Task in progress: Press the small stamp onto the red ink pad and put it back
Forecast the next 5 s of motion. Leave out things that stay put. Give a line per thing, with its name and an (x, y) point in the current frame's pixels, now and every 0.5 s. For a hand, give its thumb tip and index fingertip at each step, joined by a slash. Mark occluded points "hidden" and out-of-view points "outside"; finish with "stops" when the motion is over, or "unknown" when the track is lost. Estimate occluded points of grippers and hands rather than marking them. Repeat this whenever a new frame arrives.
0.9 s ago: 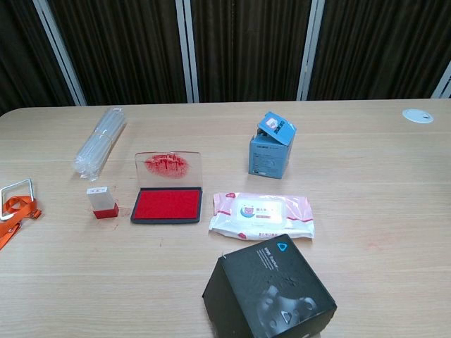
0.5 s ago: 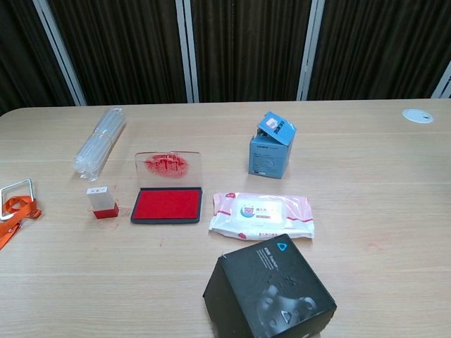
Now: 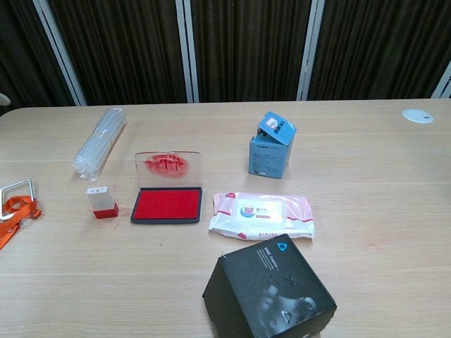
small white stamp with red base: (103, 203) (103, 203) (103, 203) (103, 203) (103, 202) (105, 201) (125, 186) (153, 185) (154, 192) (154, 195) (146, 186)
five-fingered robot hand: (0, 137)/(9, 103) (90, 189)/(99, 155) (96, 195)/(104, 169) (100, 198)/(105, 181) (102, 198)/(104, 186) (104, 196)/(105, 186) (124, 179)/(124, 169) (152, 178)/(152, 167) (154, 186)/(154, 175) (155, 190)/(154, 179) (147, 180)/(146, 169)

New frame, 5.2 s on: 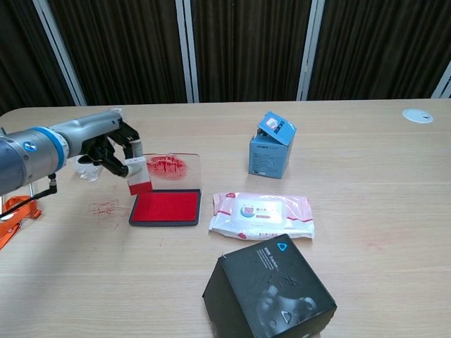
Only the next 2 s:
small white stamp with red base: (138, 176) (103, 192) (105, 199) stops
five-fingered robot hand: (139, 168)/(138, 157) (104, 185)/(104, 175) (103, 192)/(106, 181) (104, 194)/(113, 179) (77, 191)/(94, 144)

